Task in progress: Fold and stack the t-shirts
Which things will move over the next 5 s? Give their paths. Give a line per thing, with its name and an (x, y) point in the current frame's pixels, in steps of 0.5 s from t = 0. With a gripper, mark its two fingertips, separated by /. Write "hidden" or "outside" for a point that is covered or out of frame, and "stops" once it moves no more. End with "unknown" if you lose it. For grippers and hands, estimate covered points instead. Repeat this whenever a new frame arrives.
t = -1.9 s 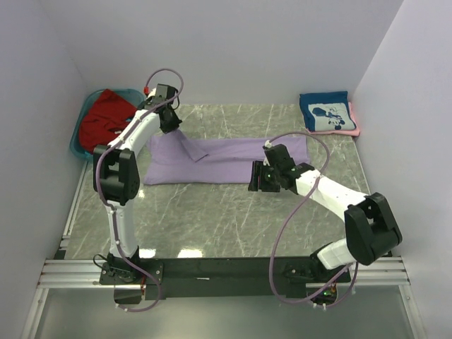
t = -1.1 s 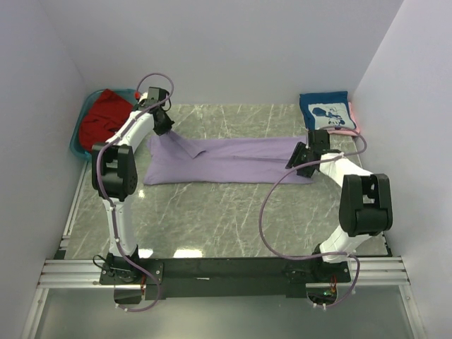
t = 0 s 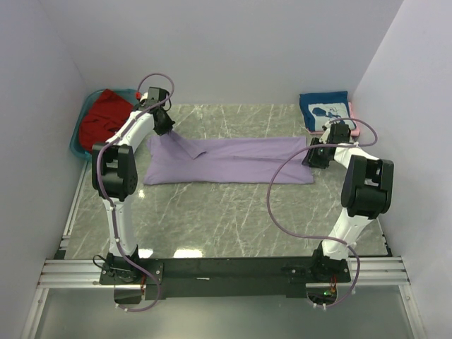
robot's left gripper: (169, 131)/(169, 131) (169, 134)/(169, 134) (168, 134)/(168, 134) (167, 134)/(167, 134) (168, 134)/(168, 134) (165, 138)/(165, 138) (165, 140)/(165, 140) (165, 141)/(165, 141) (165, 141)/(165, 141) (162, 141)/(162, 141) (161, 143)/(161, 143)
robot's right gripper: (303, 163)/(309, 165) (306, 160)/(306, 160) (310, 155)/(310, 155) (308, 153)/(311, 155) (274, 148)/(281, 151) (226, 154)/(232, 157) (198, 154)/(204, 158) (193, 153)/(199, 158) (191, 155)/(197, 159) (195, 158)/(195, 158) (195, 154)/(195, 154)

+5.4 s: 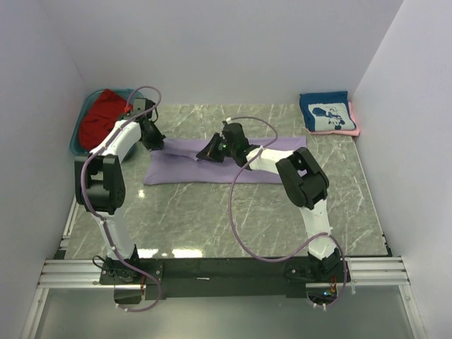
robot's left gripper: (162, 148)/(162, 148) (162, 159)/(162, 159) (161, 164)/(161, 164) (158, 169)/(163, 165) (154, 153)/(161, 148) (162, 161)/(165, 158) (151, 158)/(162, 150) (150, 184)/(153, 181) (145, 185)/(147, 183) (145, 174)/(149, 169) (146, 183)/(150, 178)
robot's right gripper: (198, 156)/(198, 156) (198, 160)/(198, 160) (199, 167)/(199, 167) (201, 170)/(203, 171) (200, 153)/(205, 155) (201, 155)/(204, 158) (231, 150)/(235, 153) (290, 170)/(292, 174) (306, 174)/(308, 179) (301, 165)/(304, 169) (303, 174)/(305, 179)

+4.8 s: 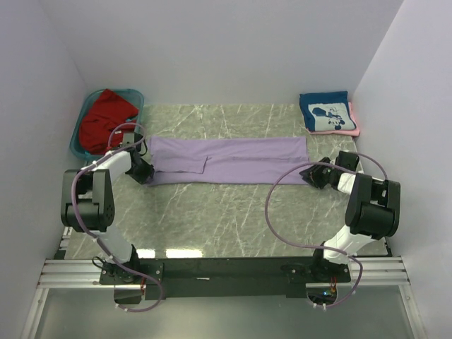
purple t-shirt: (228, 161) (225, 163) (225, 163) (226, 169) (226, 176) (227, 181) (227, 181) (227, 182) (224, 184) (219, 179) (219, 179)
robot's left gripper: (148, 181)/(151, 177) (140, 186)/(150, 175) (159, 160)/(170, 152) (167, 173)/(179, 167) (167, 157)/(183, 152) (173, 139)/(192, 139) (172, 124)/(193, 120) (190, 139)/(207, 133) (192, 145)/(210, 141) (197, 135)/(217, 133) (183, 140)/(204, 131)
robot's right gripper: (301, 173)/(303, 177) (298, 168)/(304, 175) (258, 163)/(267, 164) (249, 178)/(259, 177) (232, 208)/(240, 204) (191, 231)/(198, 225) (232, 205)/(244, 199) (244, 213)/(255, 209) (232, 223)/(241, 218) (219, 219)/(230, 214) (253, 217)/(266, 215)

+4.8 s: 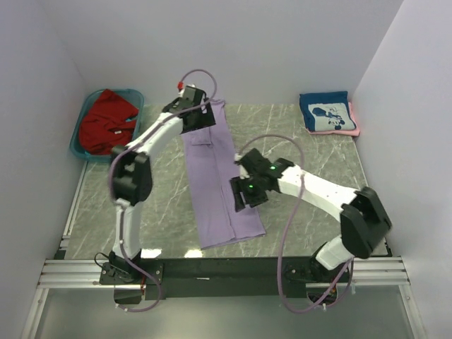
purple t-shirt: (219, 179) (219, 179) (219, 179) (219, 179) (219, 180) (218, 182) (214, 172) (211, 161) (210, 157) stops
robot's left gripper: (191, 130)/(211, 124) (181, 214)/(201, 207) (187, 232)/(205, 225) (195, 242)/(206, 238) (200, 244)/(200, 244) (197, 254)/(197, 254) (189, 204)/(189, 204) (180, 173)/(180, 173) (181, 162)/(181, 162) (180, 164)/(183, 162) (183, 155)/(190, 151)
robot's right gripper: (236, 210)/(250, 207) (260, 230)/(271, 229) (260, 230)/(262, 230) (260, 229)/(260, 229) (260, 229)/(260, 229) (266, 238)/(266, 238) (248, 189)/(248, 189) (239, 163)/(239, 163) (240, 155)/(240, 155) (238, 156)/(239, 156) (235, 152)/(241, 152)

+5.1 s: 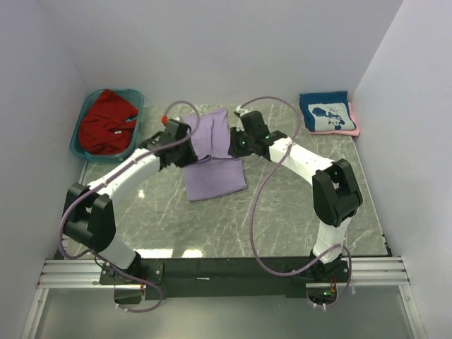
purple t-shirt: (210, 156) (210, 156) (210, 159) (208, 168) stops
robot's left gripper: (193, 162)/(197, 160) (207, 198)/(209, 197) (209, 200)/(211, 200) (197, 209)/(205, 206) (191, 204)/(195, 201) (186, 212)/(191, 208) (183, 171)/(189, 167) (180, 171)/(186, 166) (172, 192)/(186, 186) (173, 215)/(189, 210) (176, 217)/(191, 212)
robot's right gripper: (229, 153)/(233, 153) (216, 169)/(217, 169) (209, 153)/(212, 153) (218, 154)/(223, 154) (226, 194)/(230, 196) (235, 197)/(238, 201) (224, 158)/(228, 161) (224, 161)/(227, 164) (231, 176)/(241, 178) (237, 207)/(247, 206) (234, 205)/(243, 205)

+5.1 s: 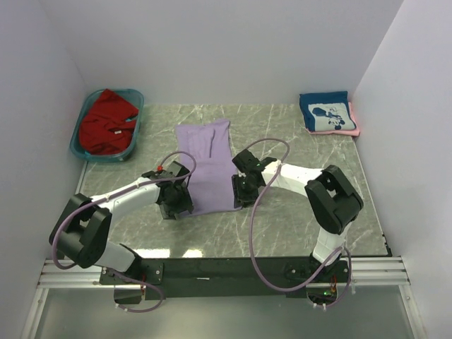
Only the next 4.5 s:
purple t-shirt: (206, 169) (206, 169) (206, 169) (207, 173) (208, 176) (218, 211) (217, 197) (215, 191) (215, 186) (215, 183)
robot's left gripper: (176, 218)/(190, 212) (177, 216)/(191, 211) (178, 212)/(187, 208) (179, 215)/(186, 213) (185, 218)/(185, 218) (189, 256)/(189, 256) (189, 207)/(189, 207) (183, 185)/(183, 185) (185, 172)/(185, 172) (186, 166)/(186, 166)
robot's right gripper: (235, 206)/(244, 206) (237, 208)/(237, 208) (237, 208)/(237, 208) (237, 208)/(237, 208) (239, 213)/(239, 213) (256, 243)/(256, 243) (250, 202)/(250, 202) (243, 178)/(243, 178) (240, 167)/(240, 167) (238, 162)/(238, 162)

